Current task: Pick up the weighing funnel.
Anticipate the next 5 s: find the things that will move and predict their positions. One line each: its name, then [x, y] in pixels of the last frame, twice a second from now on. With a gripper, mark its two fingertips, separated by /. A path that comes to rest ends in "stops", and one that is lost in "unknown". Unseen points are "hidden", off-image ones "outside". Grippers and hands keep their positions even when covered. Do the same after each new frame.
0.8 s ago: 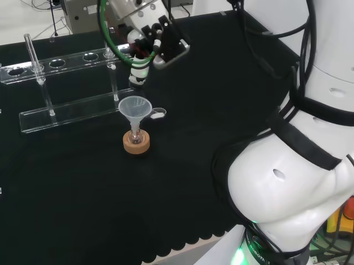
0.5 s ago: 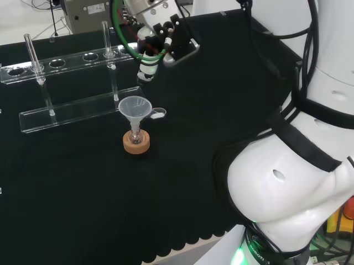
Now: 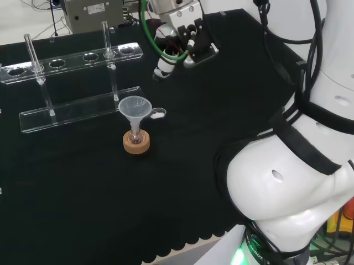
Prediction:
robot gripper: [157, 79]/[157, 52] [169, 83]/[168, 57] [168, 94]/[167, 69] [167, 104]/[166, 79] [165, 109]/[164, 84] [163, 114]/[162, 90] [161, 118]/[160, 95] [160, 120]/[159, 97] [157, 121]/[157, 99] [157, 122]/[157, 102] [157, 123]/[157, 104]

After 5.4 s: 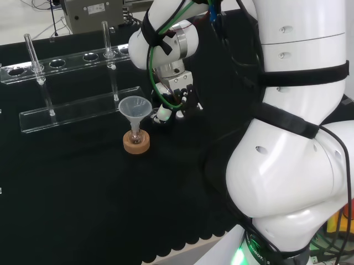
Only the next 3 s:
small glass weighing funnel with white powder: [155, 113] [155, 114] [155, 115] [155, 116] [156, 108] [160, 96] [165, 87]
robot gripper: [156, 123]/[155, 105] [156, 124]/[155, 108] [156, 124]/[156, 111] [156, 124]/[156, 112] [158, 117]/[158, 105] [163, 105]/[162, 93] [169, 96]/[168, 84]

